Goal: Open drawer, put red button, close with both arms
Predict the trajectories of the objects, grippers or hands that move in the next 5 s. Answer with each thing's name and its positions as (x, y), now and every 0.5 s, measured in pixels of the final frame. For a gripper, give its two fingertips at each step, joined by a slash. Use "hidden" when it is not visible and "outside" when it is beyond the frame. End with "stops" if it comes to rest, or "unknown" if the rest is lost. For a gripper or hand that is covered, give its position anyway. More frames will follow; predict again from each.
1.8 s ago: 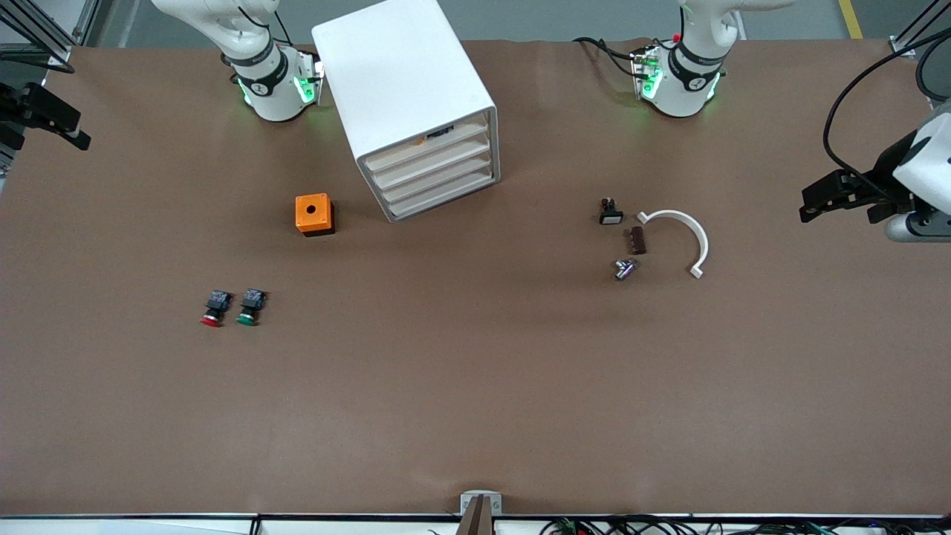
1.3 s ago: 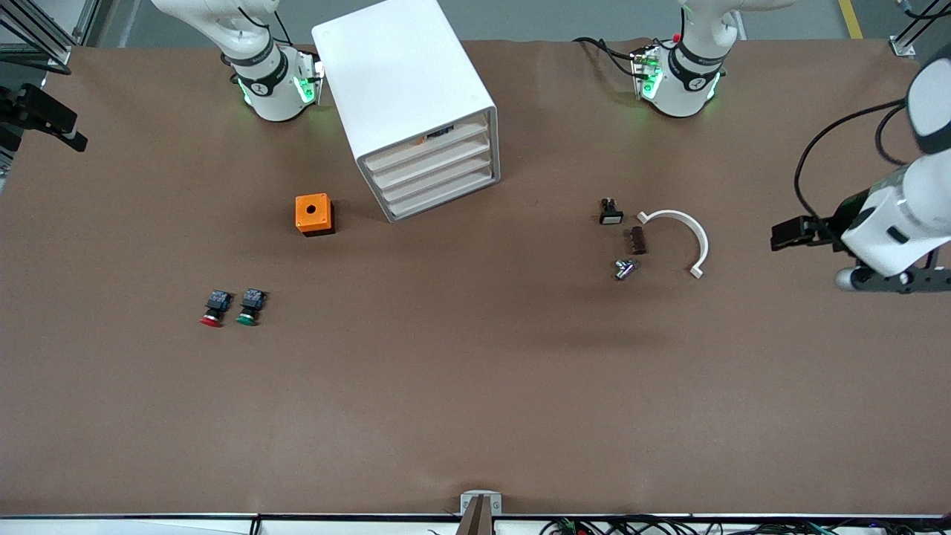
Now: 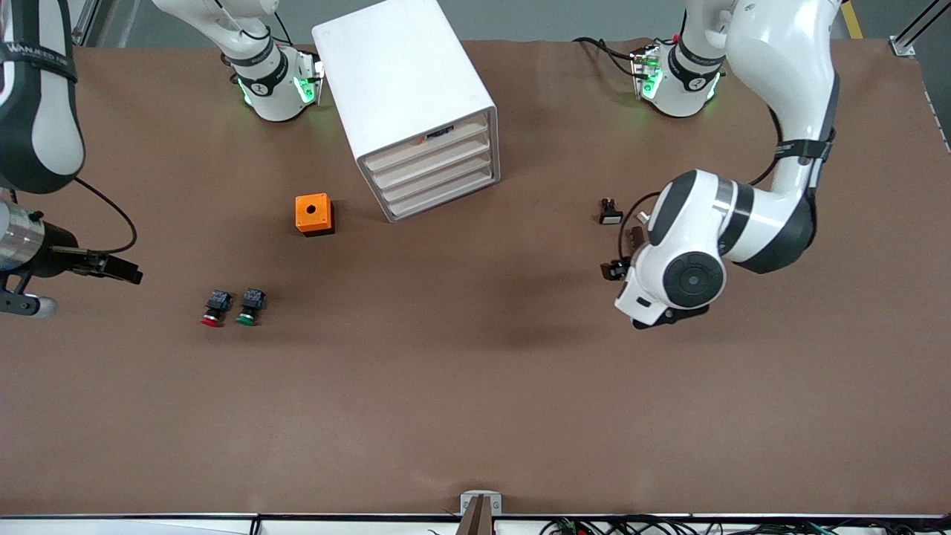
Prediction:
white drawer: (413, 117) (413, 117) (413, 117) (413, 117) (413, 117) (413, 117) (413, 117) (413, 117) (414, 120) (419, 132) (425, 146)
robot's left gripper: (614, 263)/(659, 250) (550, 238)/(584, 210) (514, 241)/(534, 203) (499, 239)/(503, 202) (481, 197)/(486, 164) (475, 181)/(478, 162) (470, 170)/(472, 153) (467, 153)/(469, 136) (466, 145)/(467, 139) (467, 149)/(468, 143) (476, 179)/(477, 172)
robot's right gripper: (88, 270)/(137, 278) (110, 284)/(156, 293) (131, 285)/(175, 293) (153, 287)/(194, 295) (154, 294)/(194, 303) (172, 299)/(209, 308) (185, 300)/(220, 309) (189, 298)/(224, 308) (192, 297)/(227, 306) (198, 297)/(227, 305) (206, 299)/(221, 303)

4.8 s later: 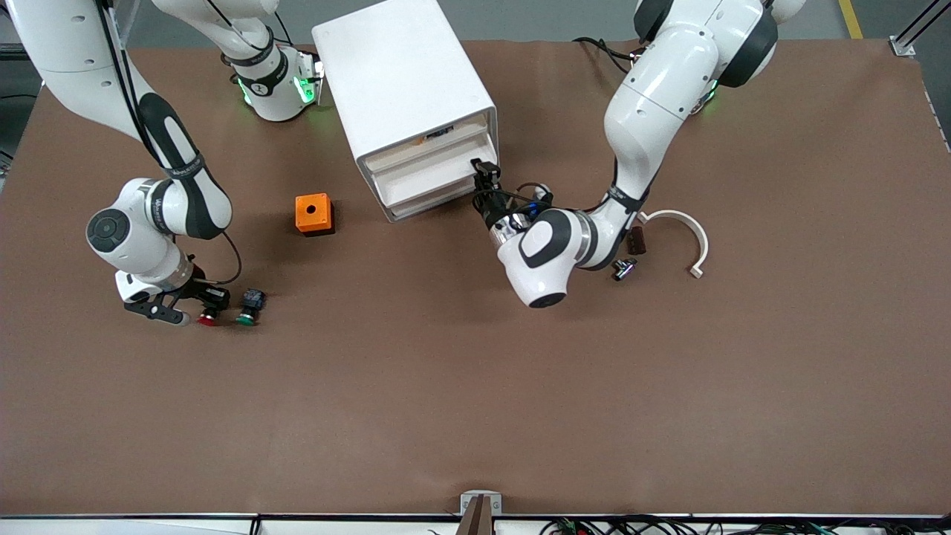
red push button: (212, 308) (240, 289) (268, 271) (300, 252) (352, 224) (405, 195) (439, 186) (453, 194) stops
white drawer: (422, 140) (429, 156) (436, 173) (441, 187) stops
robot's left gripper: (472, 164)/(473, 158) (481, 195)/(482, 188) (490, 215)/(490, 208) (493, 232)/(494, 214) (502, 256)/(508, 222) (522, 288)/(539, 249) (540, 320)/(567, 287) (543, 326)/(578, 301) stops
robot's right gripper: (207, 300)/(222, 304) (195, 295)/(211, 299) (225, 266)/(241, 275) (307, 235)/(322, 247) (374, 201)/(388, 214) (415, 175)/(428, 188) (443, 174)/(454, 188) (455, 184)/(464, 198) (459, 188)/(467, 202) (457, 178)/(479, 210) (406, 193)/(439, 223)

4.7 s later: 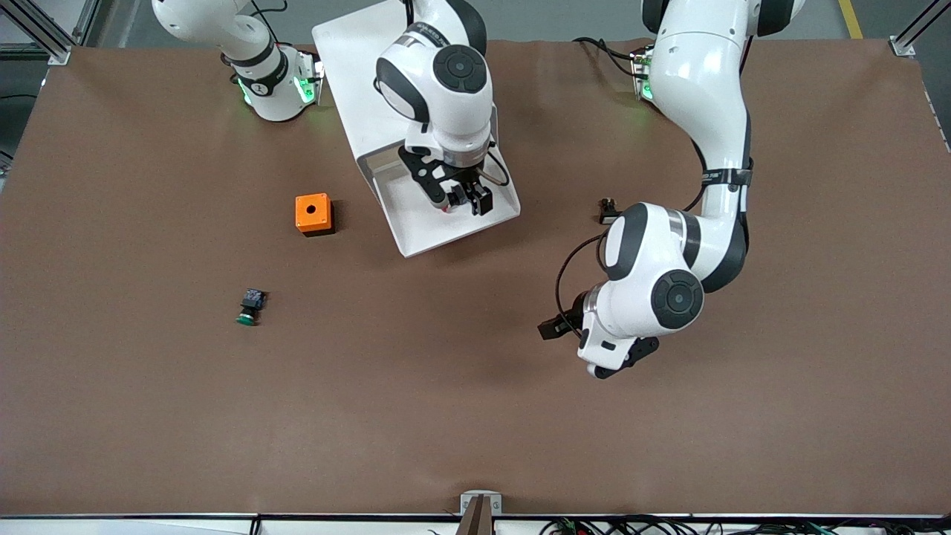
white drawer: (441, 187) (441, 187) (441, 187) (441, 187) (441, 187) (441, 187) (441, 187) (437, 174) (427, 149) (416, 125) (413, 117)
robot's left gripper: (546, 326)/(583, 307) (538, 323)/(576, 304) (518, 310)/(557, 294) (492, 293)/(534, 280) (474, 278)/(515, 265) (452, 256)/(493, 246) (449, 250)/(489, 239) (443, 237)/(480, 220) (425, 211)/(462, 196) (412, 194)/(447, 177) (415, 190)/(448, 172)
robot's right gripper: (451, 178)/(476, 210) (373, 204)/(411, 232) (227, 228)/(275, 247) (106, 231)/(159, 239) (52, 227)/(108, 227) (80, 228)/(137, 226) (83, 209)/(140, 209) (57, 208)/(115, 210) (41, 196)/(100, 201) (17, 174)/(79, 178) (27, 173)/(86, 177)

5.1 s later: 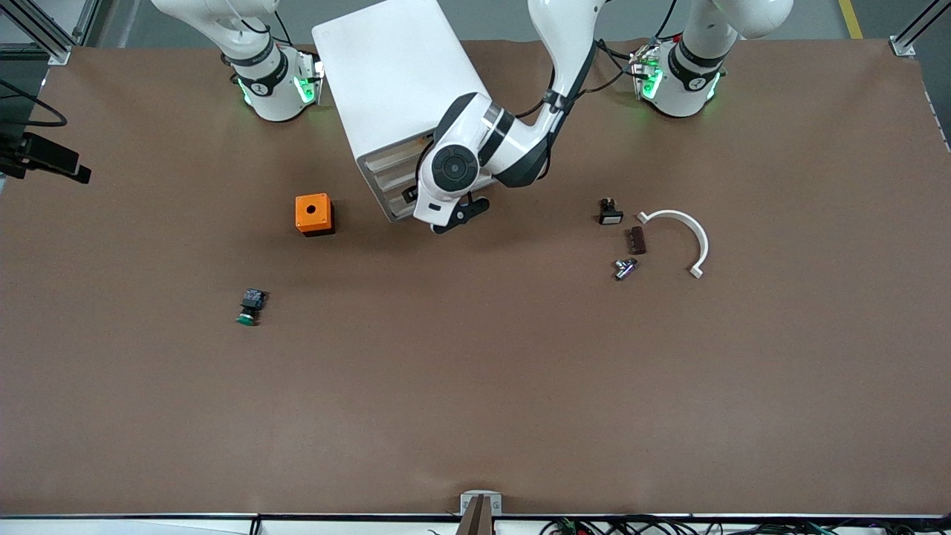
robot's left gripper: (416, 192)/(449, 174) (440, 223)/(476, 206) (516, 228)/(558, 223) (613, 225)/(657, 228) (698, 244)/(745, 248) (767, 245)/(820, 247) (783, 247)/(839, 249) (785, 252)/(841, 254) (779, 252)/(836, 255) (774, 251)/(831, 255) (791, 236)/(852, 240)

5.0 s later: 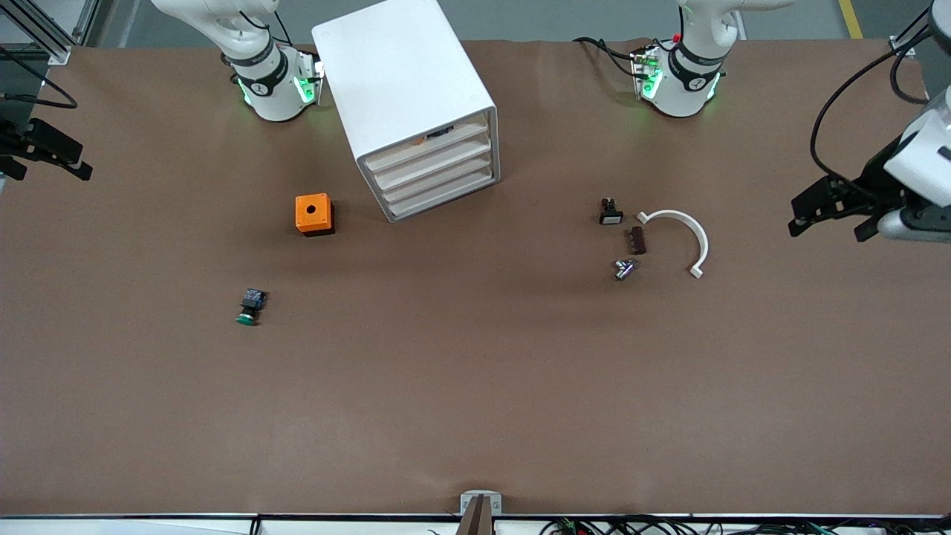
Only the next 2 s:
robot's left gripper: (792, 234)/(853, 238) (803, 204)/(866, 207) (798, 216)/(859, 218) (801, 215)/(862, 218) unknown

